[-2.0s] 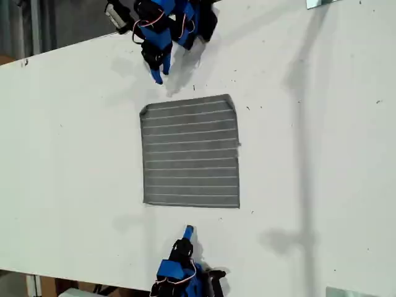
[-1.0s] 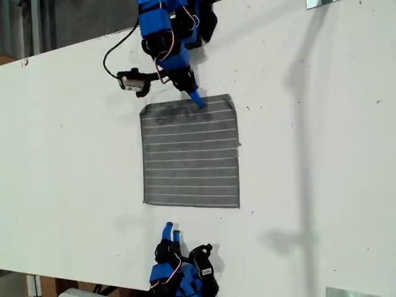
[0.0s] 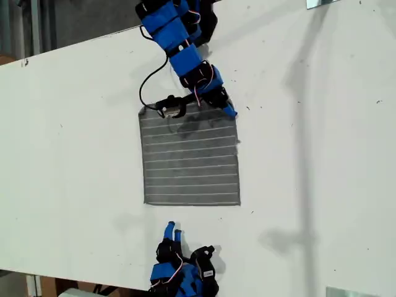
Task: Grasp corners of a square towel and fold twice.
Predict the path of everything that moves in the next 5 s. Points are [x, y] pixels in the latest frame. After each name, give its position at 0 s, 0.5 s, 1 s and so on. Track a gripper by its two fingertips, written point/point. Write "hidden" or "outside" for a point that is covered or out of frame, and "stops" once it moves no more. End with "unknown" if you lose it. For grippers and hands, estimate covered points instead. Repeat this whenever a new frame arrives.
robot's left gripper: [178, 227]/[175, 222] [179, 227]/[176, 222] [179, 227]/[176, 222] [181, 226]/[178, 221] [191, 219]/[187, 215] [204, 228]/[204, 221] [227, 210]/[230, 199] [234, 196]/[239, 185] [235, 193]/[240, 182] [239, 191]/[244, 181] [247, 186]/[250, 179]
robot's right gripper: [222, 97]/[229, 112] [212, 94]/[219, 110] [213, 90]/[220, 106] [224, 96]/[226, 100] [223, 101]/[223, 102] [223, 106]/[223, 106] stops

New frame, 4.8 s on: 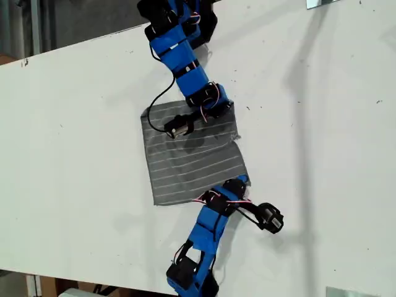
gray striped towel: [193, 147] [193, 148] [200, 157] [201, 160] [201, 162] [186, 162] [169, 164] [159, 163] [160, 163] [163, 163] [166, 163]
robot's left gripper: [244, 188]/[248, 178] [250, 186]/[250, 186] [249, 198]/[249, 197] [243, 194]/[243, 194] [232, 181]/[232, 180] [204, 181]/[205, 181] [150, 196]/[150, 196] [140, 207]/[140, 207] [147, 208]/[147, 208] [168, 209]/[168, 209] [177, 206]/[177, 206]
robot's right gripper: [223, 106]/[223, 106] [223, 106]/[223, 106] [226, 108]/[226, 108] [227, 112]/[227, 112] [230, 125]/[230, 125] [202, 135]/[202, 135] [142, 133]/[142, 133] [136, 123]/[136, 123] [138, 118]/[138, 119] [158, 116]/[158, 117] [171, 117]/[171, 117]

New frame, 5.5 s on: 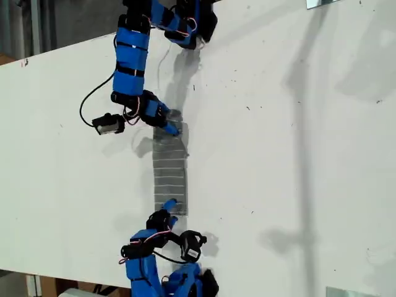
gray striped towel: [170, 163] [169, 160] [169, 151] [168, 124] [167, 122] [165, 135] [167, 141] stops
robot's left gripper: [175, 211]/[175, 200] [171, 224]/[171, 213] [175, 227]/[174, 218] [180, 229]/[178, 220] [175, 232]/[172, 224] [173, 232]/[170, 224] [173, 232]/[170, 224] [173, 232]/[170, 224] [181, 227]/[179, 221] [191, 227]/[191, 220] [192, 226]/[194, 222]
robot's right gripper: [165, 111]/[172, 128] [161, 104]/[167, 122] [164, 98]/[165, 99] [172, 74]/[172, 75] [156, 81]/[156, 81] [148, 133]/[149, 133] [145, 144]/[151, 156] [151, 109]/[154, 121] [181, 87]/[180, 99] [191, 78]/[189, 87] [193, 78]/[191, 86]

